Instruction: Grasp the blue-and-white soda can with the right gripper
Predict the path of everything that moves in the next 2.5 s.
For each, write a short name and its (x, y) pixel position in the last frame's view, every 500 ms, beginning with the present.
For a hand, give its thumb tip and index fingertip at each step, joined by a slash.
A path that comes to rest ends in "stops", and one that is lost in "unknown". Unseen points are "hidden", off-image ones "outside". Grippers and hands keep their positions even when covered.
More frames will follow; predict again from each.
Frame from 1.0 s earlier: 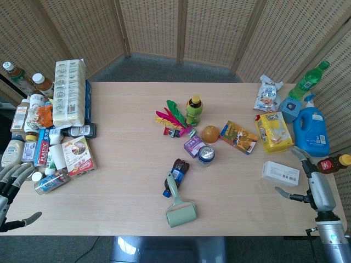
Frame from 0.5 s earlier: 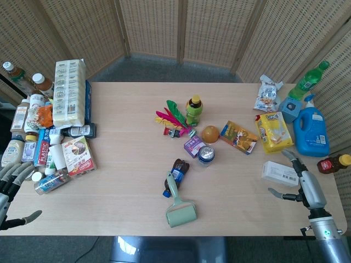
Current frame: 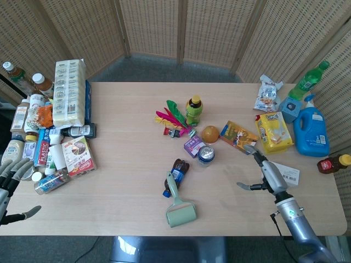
left robot hand: (41, 206)/(33, 162) (36, 202)/(26, 158) (35, 198)/(24, 155) (34, 196)/(22, 153) (35, 196)/(23, 153) (37, 196)/(26, 154)
right robot hand: (237, 183)/(243, 146) (214, 180)/(218, 146) (205, 171)/(210, 139) (197, 165)/(206, 134) (195, 165)/(200, 148) (200, 159)/(206, 144)

